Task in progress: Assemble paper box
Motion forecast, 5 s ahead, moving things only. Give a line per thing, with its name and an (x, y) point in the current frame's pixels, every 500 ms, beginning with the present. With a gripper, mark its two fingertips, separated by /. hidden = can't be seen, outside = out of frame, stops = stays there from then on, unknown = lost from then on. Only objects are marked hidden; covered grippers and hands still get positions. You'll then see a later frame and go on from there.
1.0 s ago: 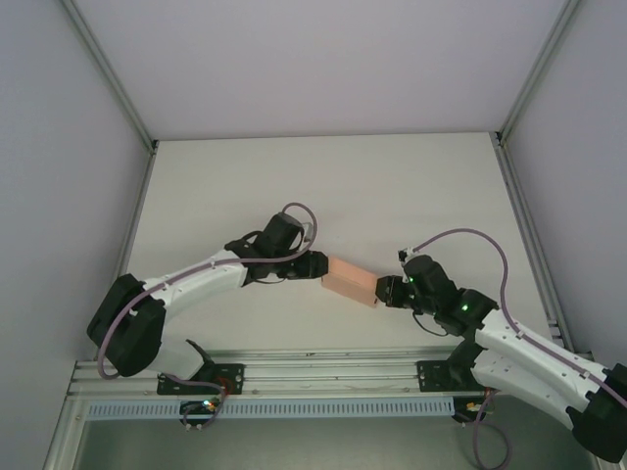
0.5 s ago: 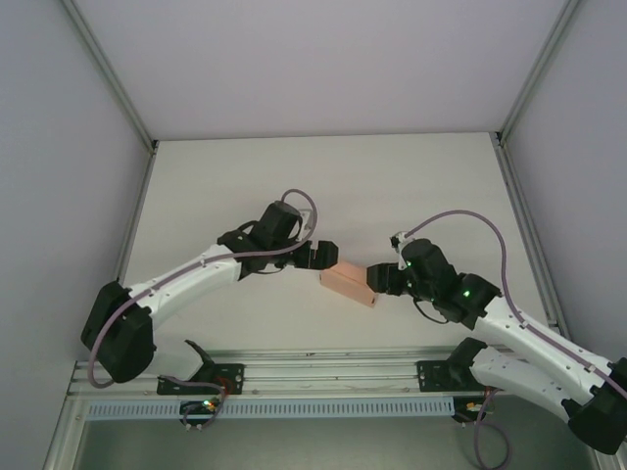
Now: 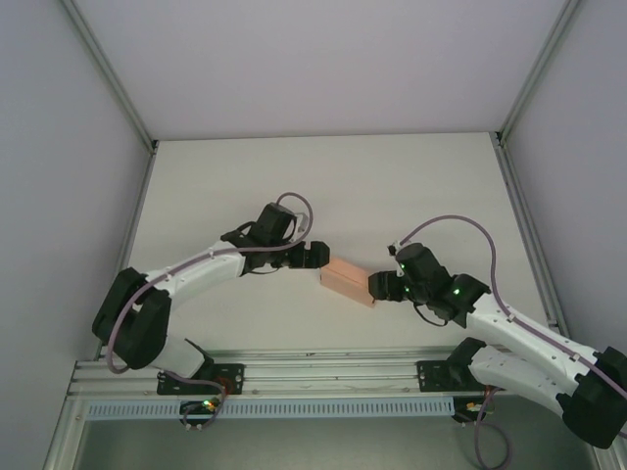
salmon-pink paper box: (349, 283) (351, 281) (354, 280) (357, 280) (360, 279) (361, 278) (360, 270) (347, 240) (342, 235) stops
robot's left gripper: (302, 254)/(329, 254) (309, 259)/(330, 258) (328, 257)/(332, 257) (333, 255)/(333, 255) (334, 256)/(338, 256) (332, 256)/(340, 257) (323, 256)/(337, 258) (243, 238)/(277, 235) (233, 254)/(267, 249) (201, 233)/(238, 224) (171, 241)/(205, 232)
robot's right gripper: (370, 281)/(390, 278) (375, 282)/(386, 282) (378, 278)/(384, 278) (377, 277)/(386, 278) (358, 270)/(385, 253) (353, 282)/(365, 256) (356, 277)/(360, 264) (345, 237)/(347, 225) (335, 257)/(335, 230) (349, 246)/(366, 213) (410, 226)/(444, 220)

